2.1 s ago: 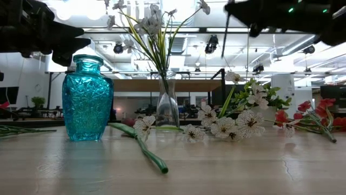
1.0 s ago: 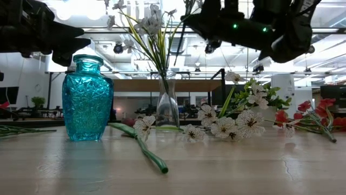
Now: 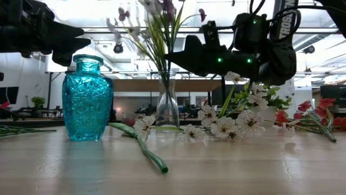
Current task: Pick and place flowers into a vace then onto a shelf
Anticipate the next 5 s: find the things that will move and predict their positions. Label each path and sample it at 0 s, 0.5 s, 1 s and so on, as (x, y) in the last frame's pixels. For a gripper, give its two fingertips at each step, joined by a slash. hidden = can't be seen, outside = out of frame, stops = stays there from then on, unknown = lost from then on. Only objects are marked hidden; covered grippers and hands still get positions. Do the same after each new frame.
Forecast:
purple flower bunch: (170, 35) (168, 41) (169, 44) (169, 47) (169, 50) stops
robot's right gripper: (164, 56)/(164, 56) (163, 64)/(163, 64) (163, 63)/(164, 64) (162, 60)/(167, 63) (182, 49)/(186, 53) (209, 58)/(212, 64) (240, 87)/(249, 93) (265, 96)/(278, 100) (303, 91)/(321, 95) (322, 116)/(345, 115) (314, 132)/(339, 131)

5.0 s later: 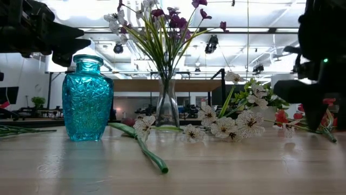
red flower bunch: (315, 120) (314, 120) (301, 109) (288, 98) (276, 84) (267, 51) (262, 18) (263, 11) (255, 8) (242, 8) (224, 9)
robot's right gripper: (314, 132)/(339, 131) (316, 136)/(334, 134) (343, 139)/(345, 138) (345, 126)/(345, 126) (311, 87)/(311, 87) (304, 58)/(304, 58) (277, 21)/(277, 21) (264, 23)/(264, 23) (265, 5)/(265, 5) (245, 2)/(245, 2) outside

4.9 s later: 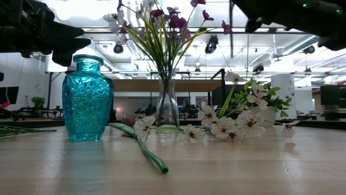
purple flower bunch: (170, 50) (166, 50) (164, 50) (164, 51) (162, 51) (161, 52) (163, 52) (165, 53) (167, 54) (168, 53) (168, 52)
red flower bunch: (231, 8) (195, 12) (171, 11) (169, 12) (166, 19) (163, 26) (164, 30) (167, 38) (167, 42) (168, 39) (170, 39)
robot's right gripper: outside (183, 9)/(183, 9) (169, 13)/(169, 13) (167, 14)/(167, 14) (163, 17)/(163, 17) (157, 36)/(157, 36) (162, 46)/(162, 46) (164, 60)/(164, 60) (164, 58)/(166, 59) (172, 57)/(176, 58) (192, 54)/(193, 56)

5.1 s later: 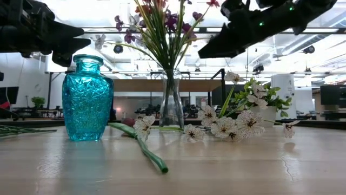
robot's left gripper: (87, 42)/(82, 35) (87, 42)/(82, 36) (87, 42)/(82, 36) (84, 30)/(78, 26) (93, 22)/(84, 17) (81, 43)/(73, 37) (63, 66)/(51, 59) (42, 68)/(23, 61) (32, 73)/(6, 69) (30, 92)/(3, 93) (31, 106)/(1, 106)
robot's right gripper: (198, 54)/(199, 56) (228, 55)/(226, 58) (248, 52)/(246, 55) (249, 33)/(247, 37) stops

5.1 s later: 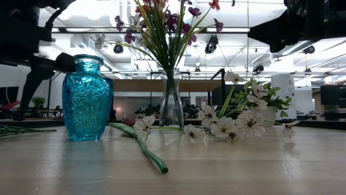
blue flower bunch: (11, 131) (10, 131) (10, 132) (16, 117) (24, 64) (35, 17) (65, 12) (98, 9) (95, 11) (89, 12) (89, 14)
turquoise glass vase: (88, 99) (90, 99) (93, 99) (97, 98) (100, 98) (101, 98) (101, 98) (101, 98) (101, 98) (100, 98) (98, 98)
robot's left gripper: (30, 109)/outside (19, 117)/outside (17, 126)/outside (9, 133)/outside (4, 94)/(4, 94) (48, 8)/(48, 8) outside outside outside outside outside

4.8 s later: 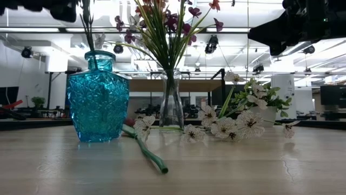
blue flower bunch: (87, 14) (91, 16) (93, 18) (93, 18) (93, 20) (95, 25) stops
robot's left gripper: outside outside outside outside (91, 7)/(91, 7) (95, 20)/(94, 20) (98, 12)/(90, 9) (89, 8)/(80, 4) (76, 4)/outside (56, 19)/(44, 12) (48, 21)/(35, 13)
robot's right gripper: (248, 33)/(247, 35) (248, 33)/(247, 35) (249, 34)/(247, 37) (248, 35)/(247, 37) (249, 35)/(247, 37) (249, 35)/(247, 38) (249, 35)/(247, 38) (249, 37)/(247, 39) (249, 37)/(247, 39) (249, 36)/(247, 39) (246, 24)/(241, 30)

